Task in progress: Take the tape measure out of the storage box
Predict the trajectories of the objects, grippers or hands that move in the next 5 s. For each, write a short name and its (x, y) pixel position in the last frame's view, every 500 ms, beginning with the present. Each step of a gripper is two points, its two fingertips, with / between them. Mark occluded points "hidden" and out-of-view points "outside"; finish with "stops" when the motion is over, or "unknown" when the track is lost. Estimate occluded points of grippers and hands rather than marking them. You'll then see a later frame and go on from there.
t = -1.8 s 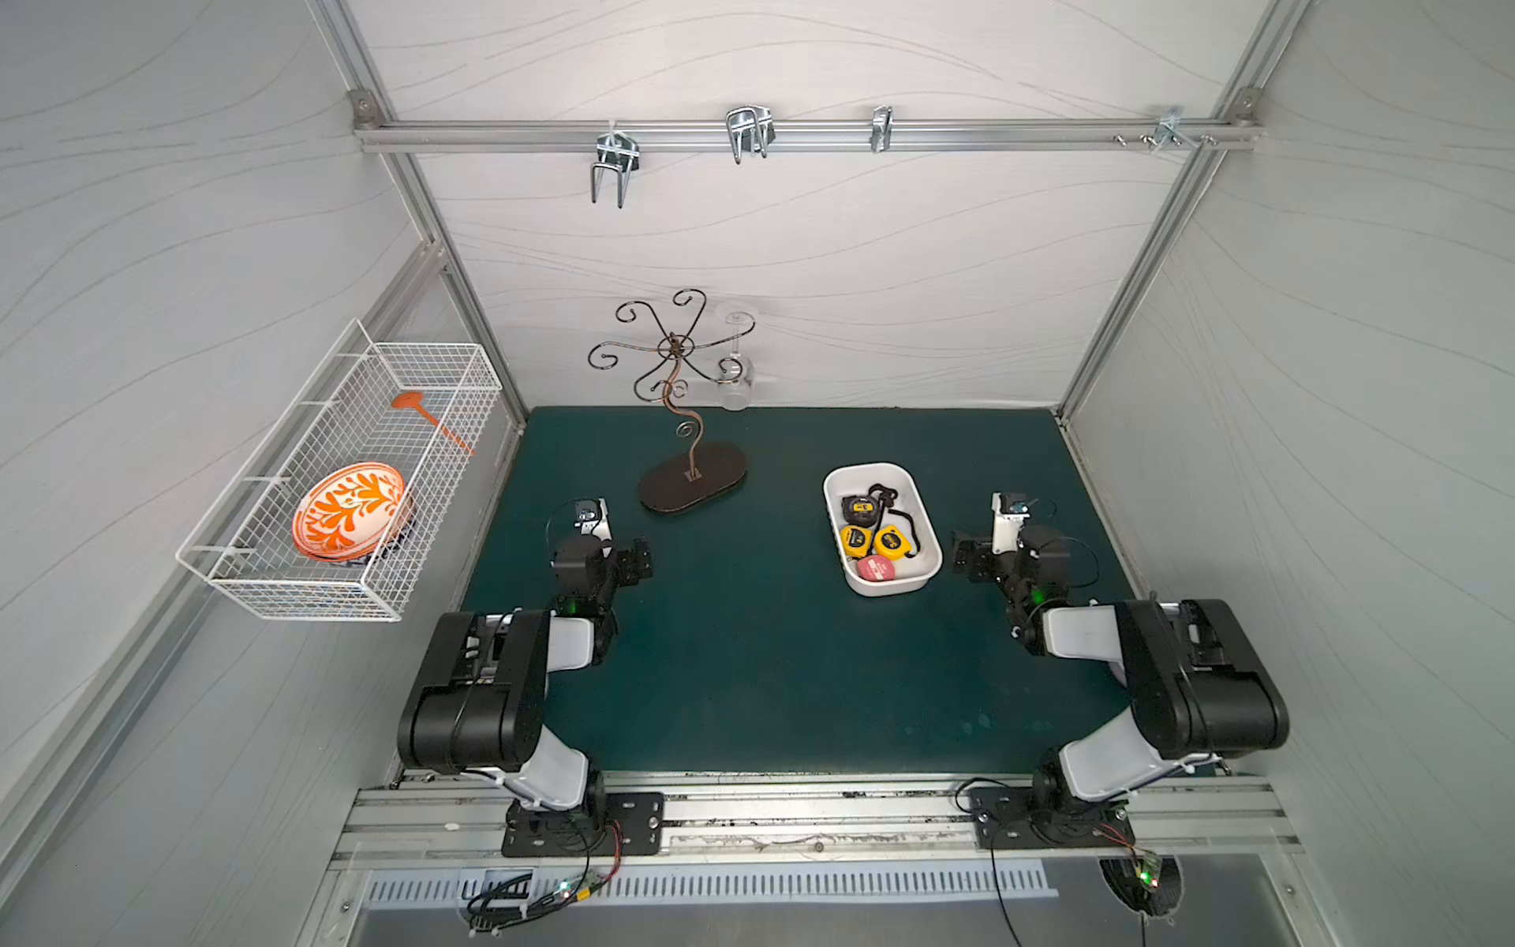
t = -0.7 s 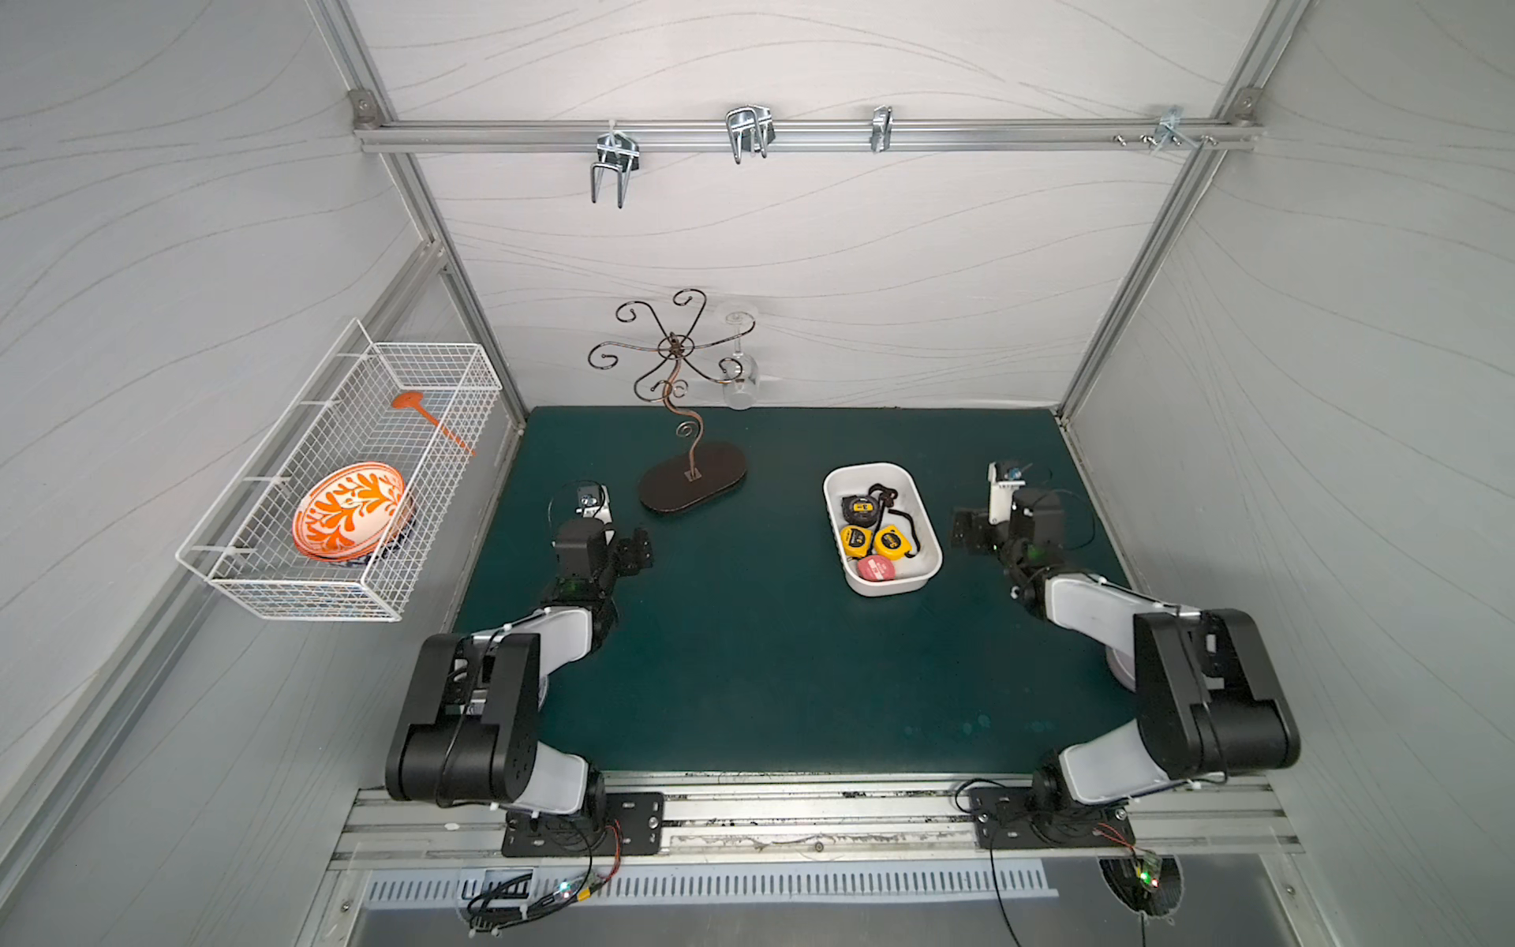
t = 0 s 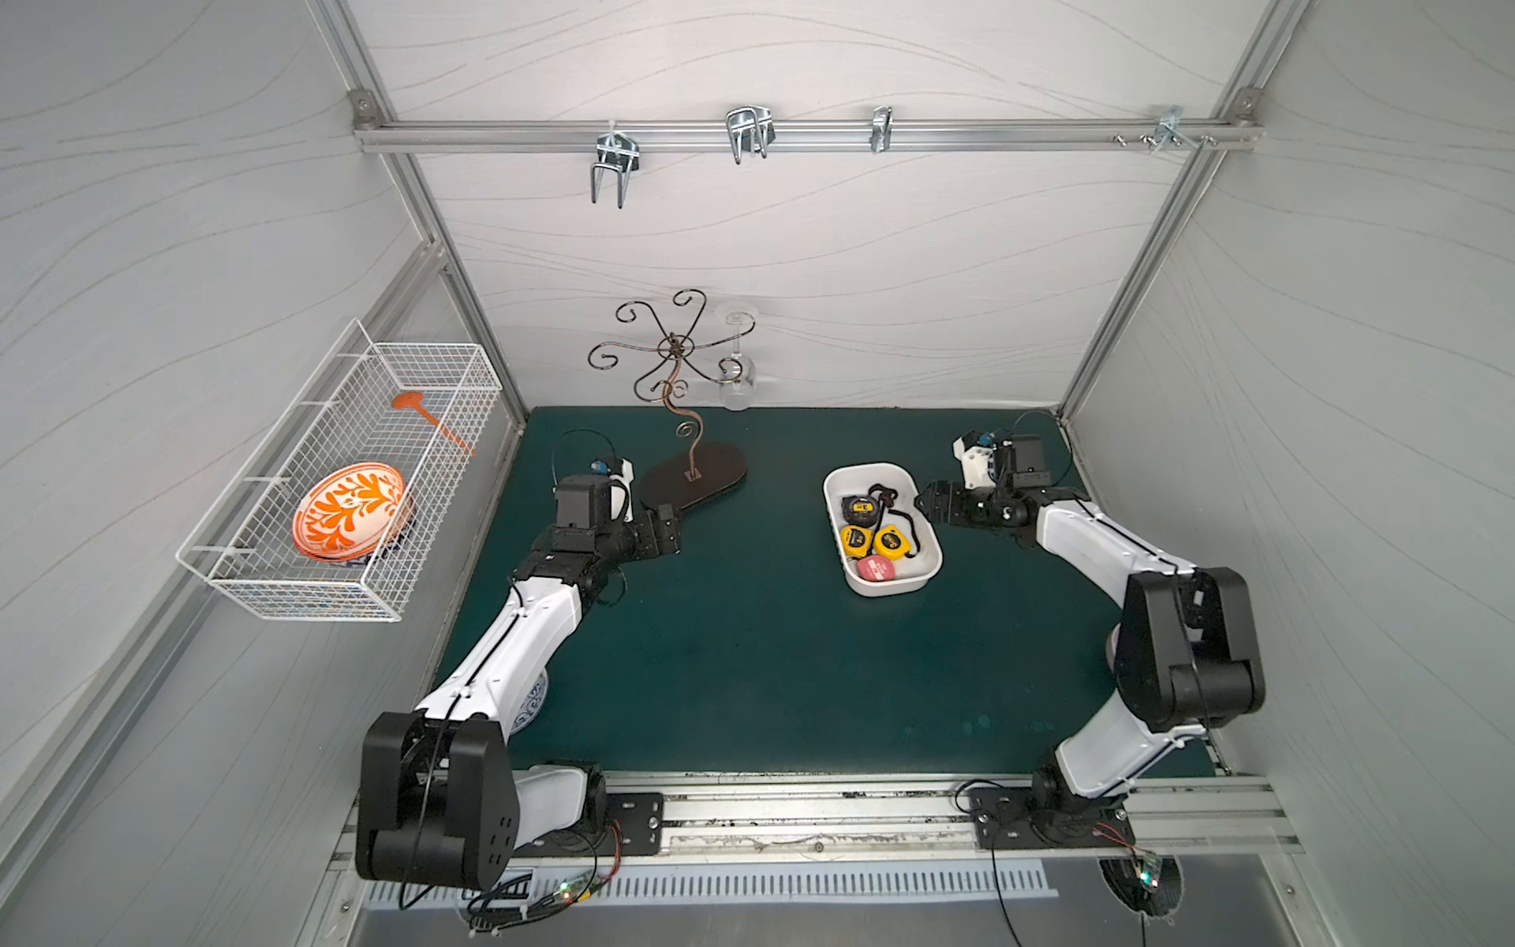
white storage box: (881, 528) (879, 528) (849, 534) (785, 548) (747, 555) stops
yellow tape measure: (890, 542) (888, 542) (860, 547) (798, 562) (761, 572) stops
black tape measure: (859, 509) (857, 509) (829, 515) (771, 527) (735, 534) (729, 535) hidden hidden hidden hidden hidden
yellow tape measure: (855, 540) (853, 540) (823, 546) (759, 560) (721, 567) stops
pink tape measure: (876, 568) (874, 568) (842, 574) (776, 588) (737, 598) stops
left gripper: (679, 547)/(677, 518) (681, 550)/(679, 520) (682, 553)/(679, 522) (682, 554)/(679, 523) (686, 556)/(683, 525) (725, 556)/(728, 527) (758, 569)/(770, 542) (765, 584)/(782, 559) stops
right gripper: (918, 514)/(918, 495) (904, 517)/(903, 502) (874, 524)/(872, 510) (817, 544)/(814, 530) (780, 555)/(777, 541) (812, 552)/(811, 535) (856, 548)/(856, 529) (872, 549)/(872, 530) stops

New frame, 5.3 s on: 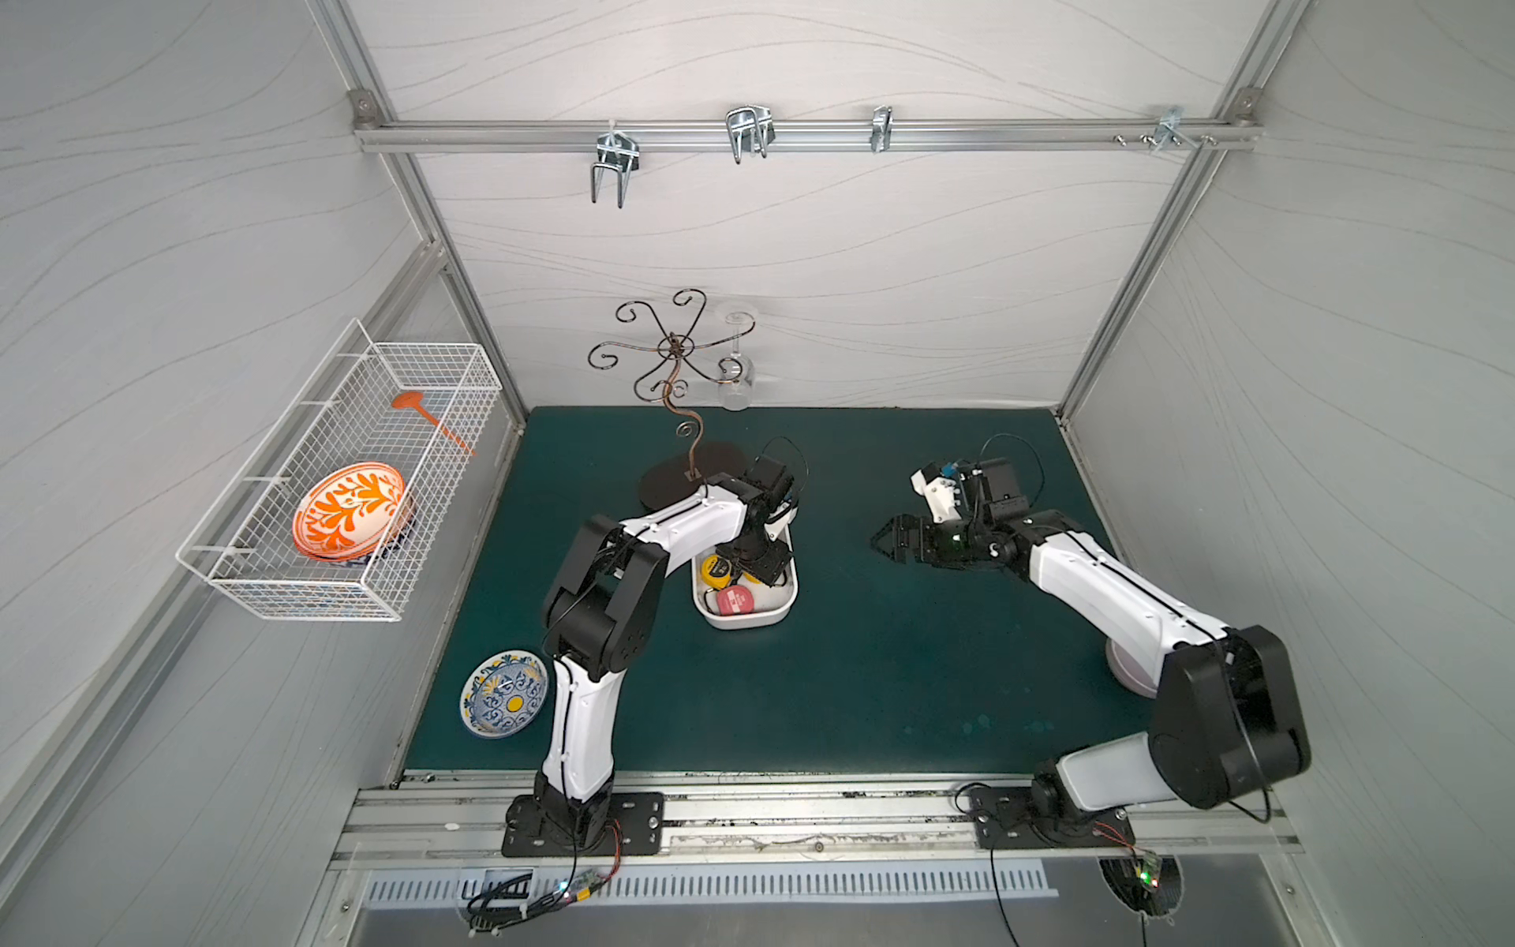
yellow tape measure: (757, 571) (742, 532) (740, 527) (783, 505) (817, 509) (827, 509) (843, 508) (922, 506) (928, 535) stops
left gripper: (769, 585)/(784, 566) (752, 545)/(765, 520) (749, 532)/(760, 509) (788, 515)/(792, 491) (819, 521)/(824, 497) (826, 522)/(830, 497) (821, 528)/(822, 492) (804, 527)/(795, 489) (783, 539)/(778, 501) stops
right gripper: (874, 549)/(874, 530) (845, 572)/(844, 549) (826, 593)/(819, 562) (814, 581)/(805, 551) (826, 556)/(821, 526) (833, 531)/(834, 508) (845, 522)/(848, 503) (919, 517)/(931, 501) (927, 545)/(935, 526) (930, 554)/(935, 532) (932, 563)/(928, 526)

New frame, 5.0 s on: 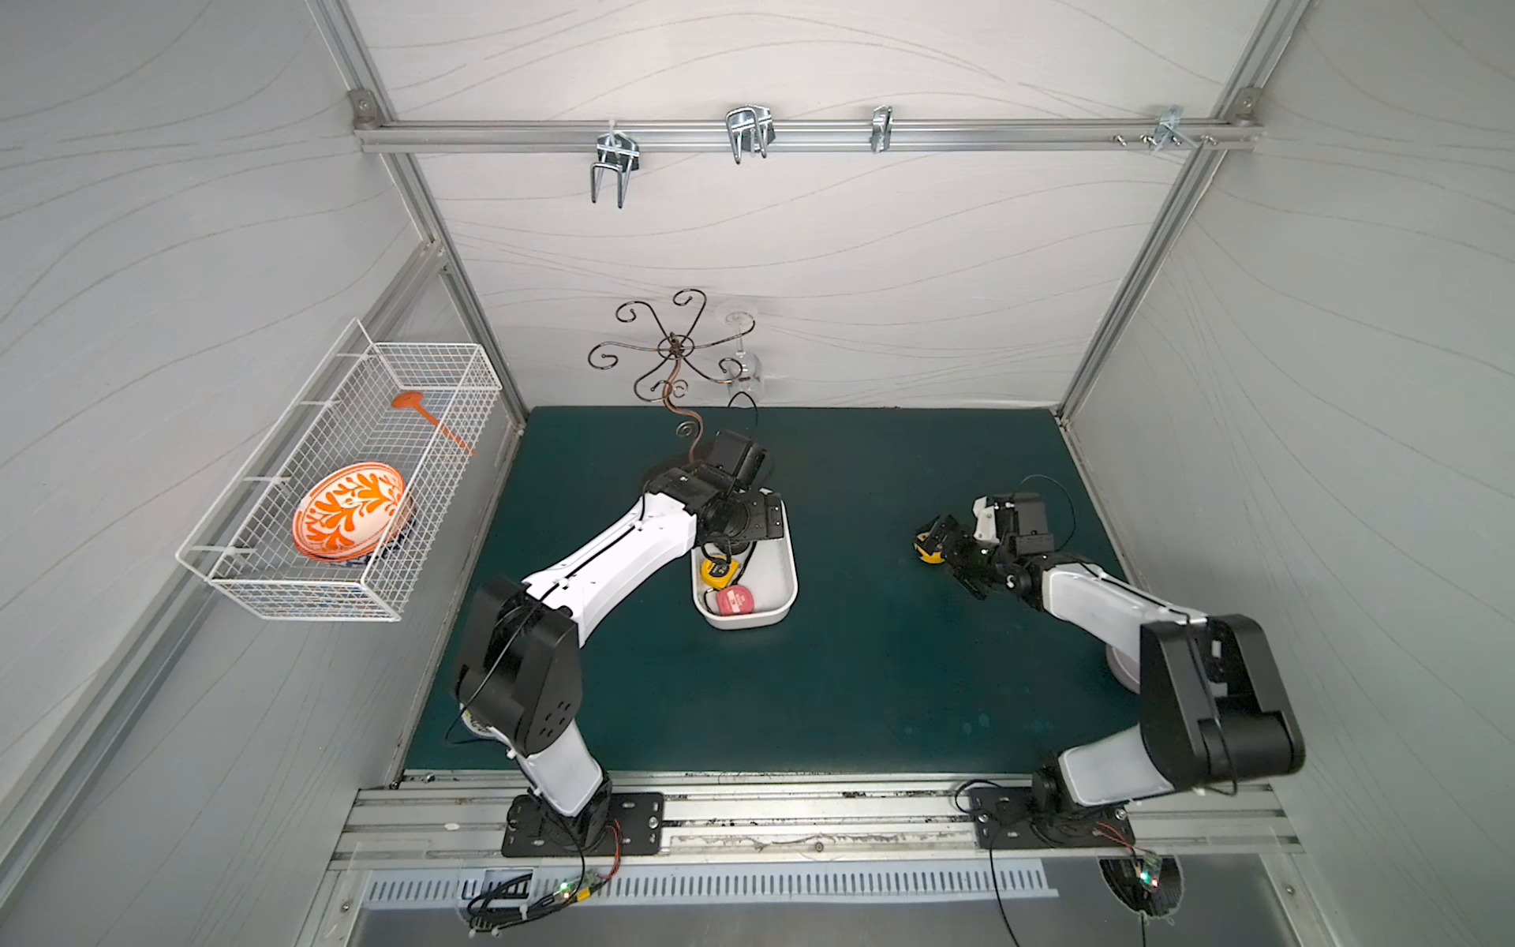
left gripper: (776, 537)/(776, 502) (760, 540)/(767, 509) (748, 540)/(760, 514) (748, 540)/(759, 515) (748, 540)/(758, 516) (746, 523)/(757, 498) (752, 505)/(765, 477) (757, 532)/(772, 505) (746, 542)/(762, 518) (740, 544)/(754, 518) (735, 543)/(746, 516)
right gripper: (933, 563)/(928, 526) (930, 556)/(928, 521) (928, 559)/(926, 523) (928, 559)/(926, 523) (928, 559)/(926, 523) (921, 559)/(919, 527) (900, 562)/(899, 536) (895, 563)/(893, 537) (900, 563)/(900, 537) (908, 561)/(909, 534) (917, 561)/(919, 530)

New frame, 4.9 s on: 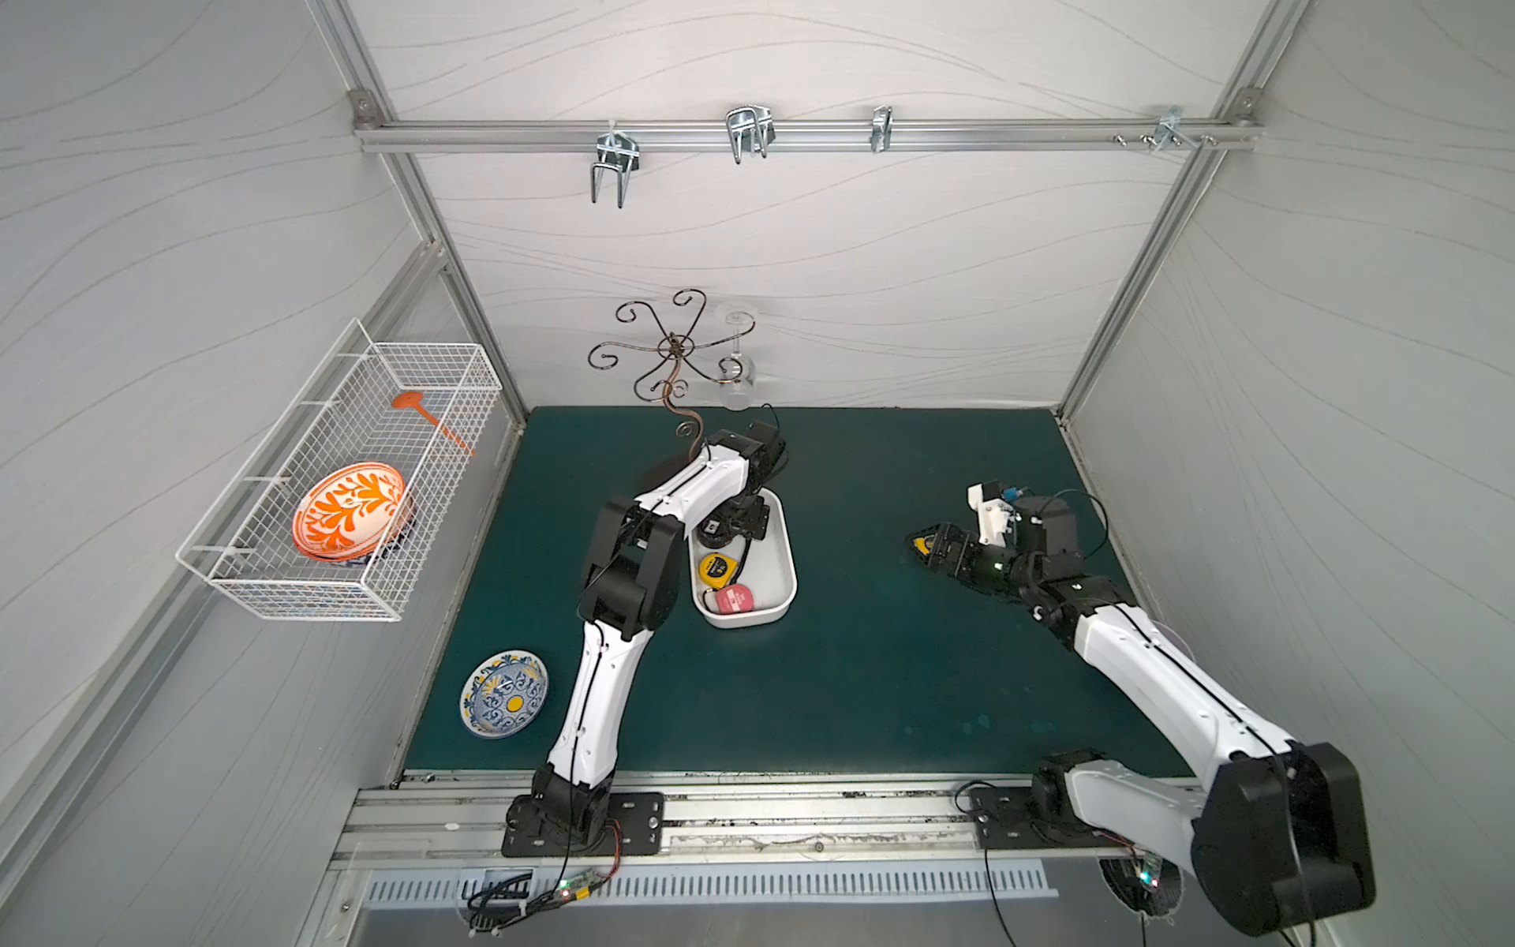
black tape measure: (717, 528) (722, 528) (724, 519) (739, 502) (795, 496) (846, 497) (852, 500) (854, 499) (876, 498) (869, 507) (857, 519)
left gripper: (736, 542)/(748, 516) (731, 545)/(736, 516) (733, 534)/(736, 507) (745, 516)/(752, 490) (799, 511)/(807, 485) (850, 509)/(853, 483) (854, 512)/(857, 485) (850, 512)/(854, 476) (820, 480)/(815, 444) (801, 494)/(792, 456) (795, 502)/(786, 464)
right gripper: (916, 561)/(918, 530) (918, 559)/(921, 528) (904, 562)/(905, 535) (879, 568)/(874, 542) (850, 564)/(843, 537) (843, 543)/(839, 515) (850, 521)/(857, 499) (851, 516)/(861, 494) (870, 508)/(881, 489) (865, 517)/(872, 498) (858, 528)/(863, 509)

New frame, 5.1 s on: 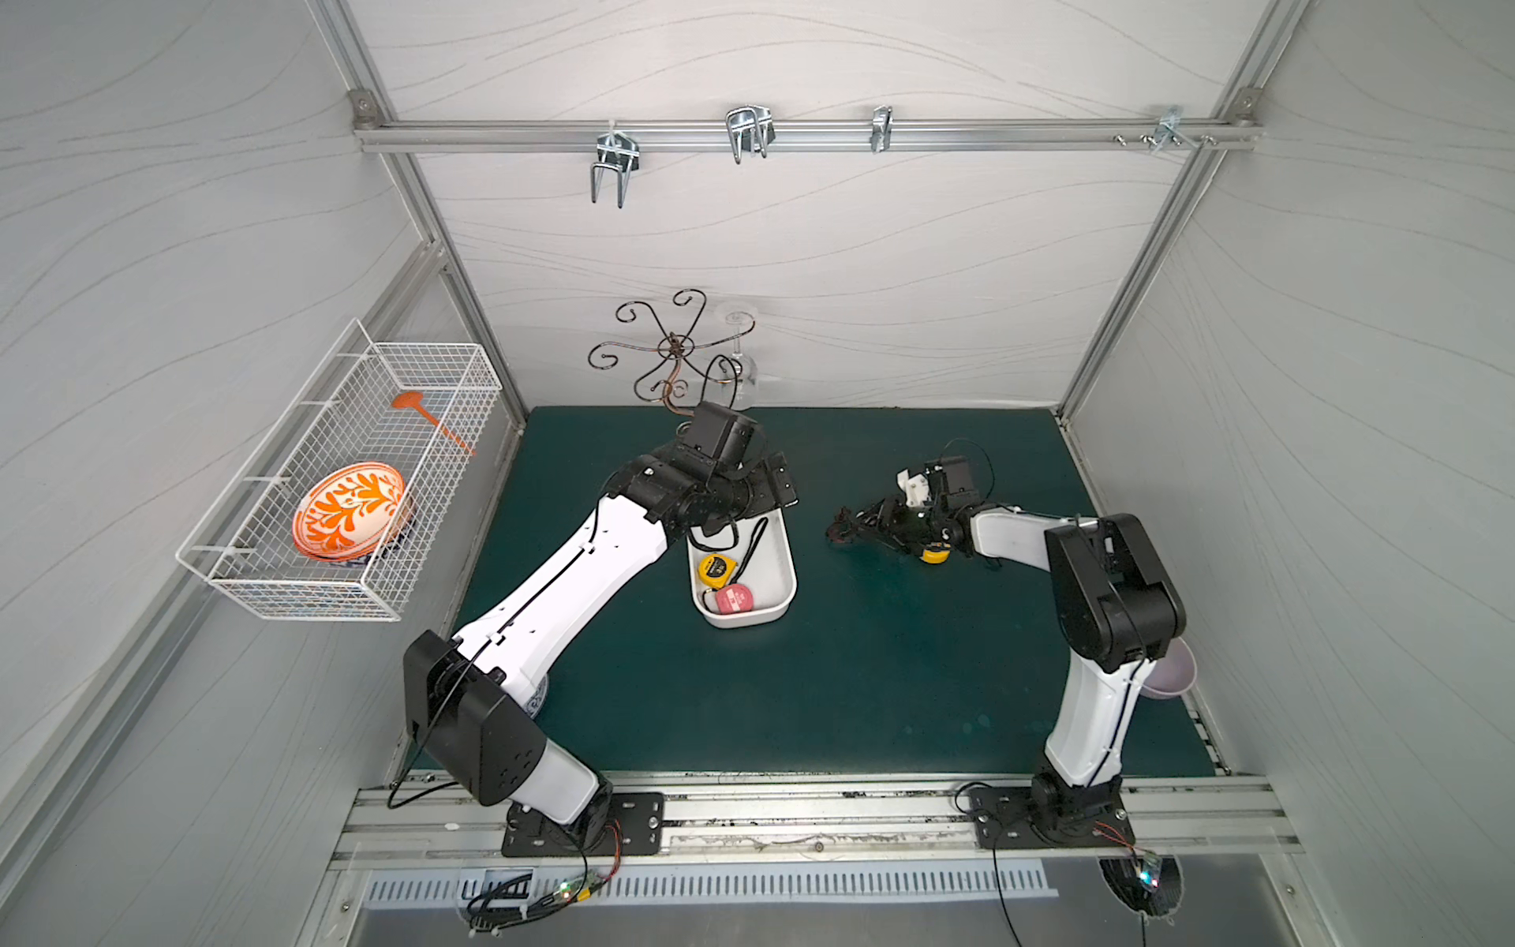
yellow tape measure: (717, 571) (717, 571) (717, 571) (717, 571) (717, 571) (726, 570) (734, 564) (757, 522) (810, 507) (848, 504) (852, 502)
left gripper: (795, 502)/(786, 464) (791, 502)/(784, 464) (784, 535)/(781, 500) (765, 558)/(749, 526) (746, 580)/(717, 552) (745, 576)/(716, 558) (753, 565)/(721, 555) (770, 520)/(745, 520) (817, 495)/(802, 514) (853, 492)/(841, 516) (856, 489)/(844, 515)
right gripper: (857, 530)/(862, 511) (888, 545)/(876, 502) (885, 521)/(883, 488) (896, 528)/(895, 495) (907, 535)/(907, 502) (907, 536)/(907, 504) (909, 543)/(909, 512) (886, 552)/(881, 523) (852, 554)/(847, 523) (847, 532)/(860, 508) (847, 518)/(864, 501)

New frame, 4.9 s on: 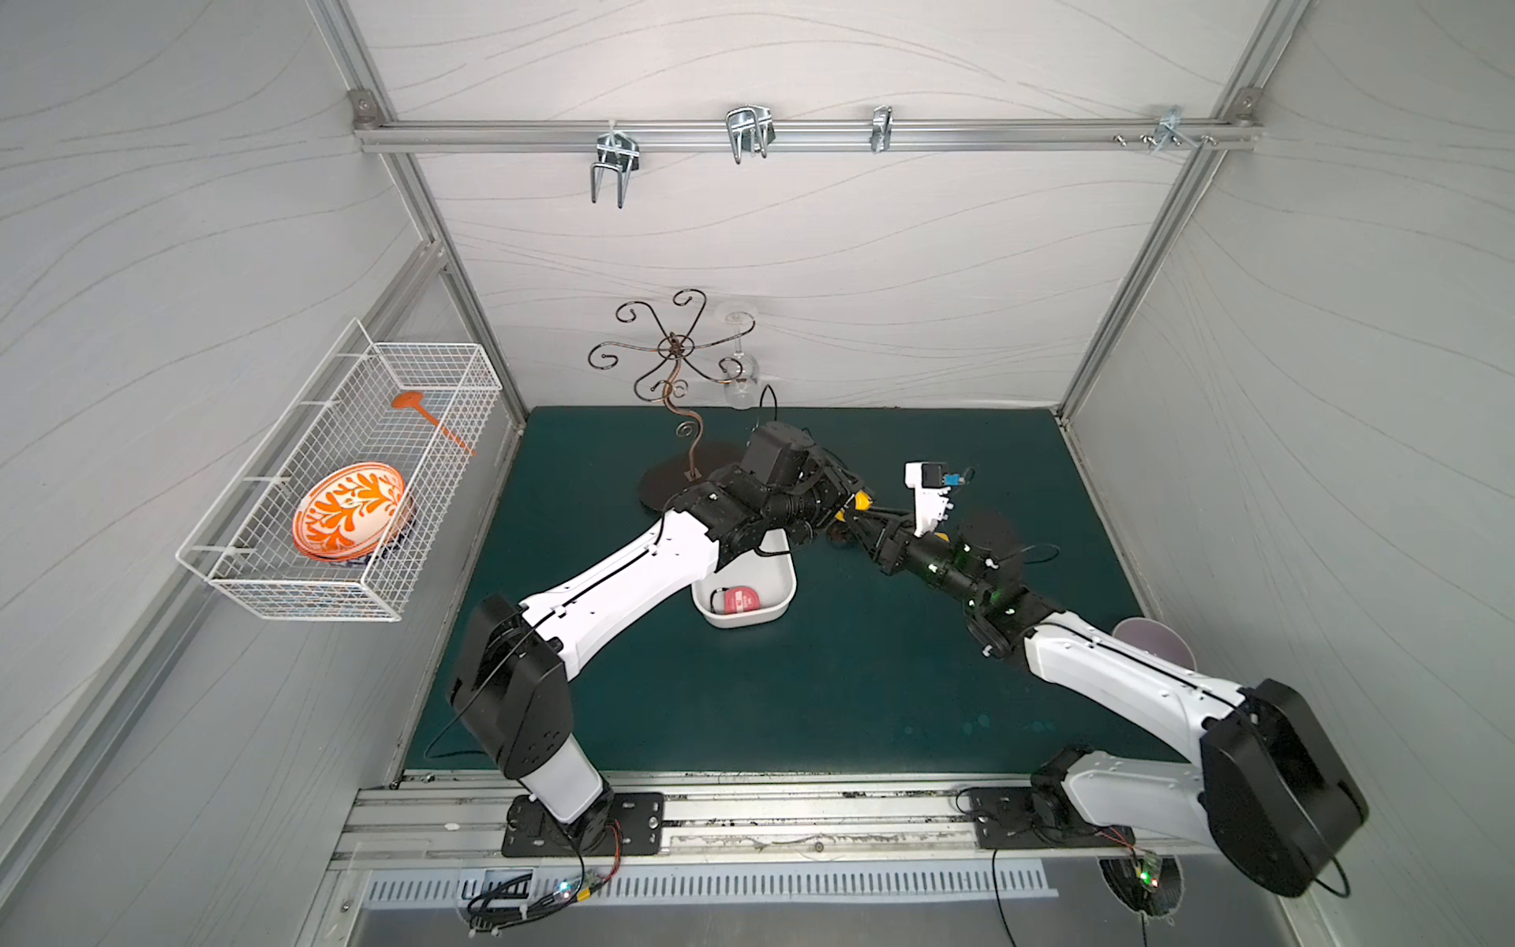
yellow tape measure: (852, 502) (852, 502) (876, 526) (876, 559) stops
left gripper: (857, 490)/(845, 514) (855, 485)/(840, 518) (816, 462)/(817, 497) (786, 464)/(795, 502) (781, 466)/(791, 504) (772, 492)/(776, 530) (772, 554)/(760, 587) (779, 594)/(724, 601) (768, 607)/(721, 600) (763, 587)/(724, 582) (760, 578)/(724, 573)
right gripper: (847, 518)/(864, 502) (847, 516)/(864, 500) (873, 536)/(886, 520) (881, 568)/(887, 549) (878, 570)/(883, 549) (883, 578)/(883, 547) (888, 571)/(888, 540) (914, 542)/(909, 509) stops

